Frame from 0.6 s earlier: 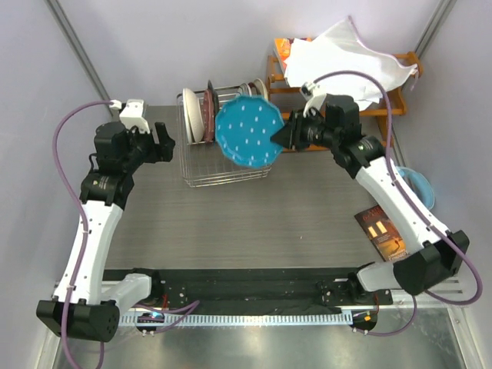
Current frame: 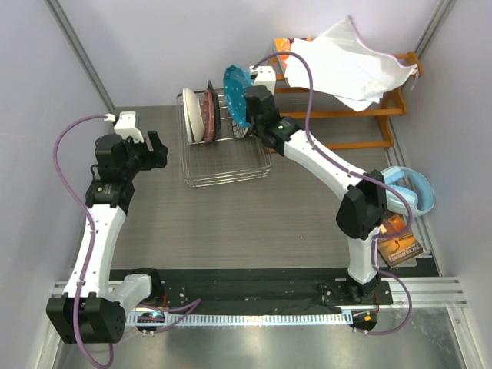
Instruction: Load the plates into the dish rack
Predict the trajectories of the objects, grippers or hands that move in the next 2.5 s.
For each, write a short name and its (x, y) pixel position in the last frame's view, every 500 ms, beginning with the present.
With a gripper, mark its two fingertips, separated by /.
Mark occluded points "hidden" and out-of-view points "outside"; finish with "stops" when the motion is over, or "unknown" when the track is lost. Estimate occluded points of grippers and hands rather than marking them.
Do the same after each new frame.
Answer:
blue polka-dot plate: (238, 96) (236, 92) (230, 97) (225, 102) (222, 112) hidden
robot's left gripper: (144, 149)/(166, 148) (144, 155)/(166, 153) (147, 160)/(169, 158) stops
robot's right gripper: (254, 105)/(260, 105) (250, 101)/(255, 101) (243, 105)/(248, 105) (236, 111)/(241, 112) (230, 117)/(239, 118) (221, 108)/(246, 105)

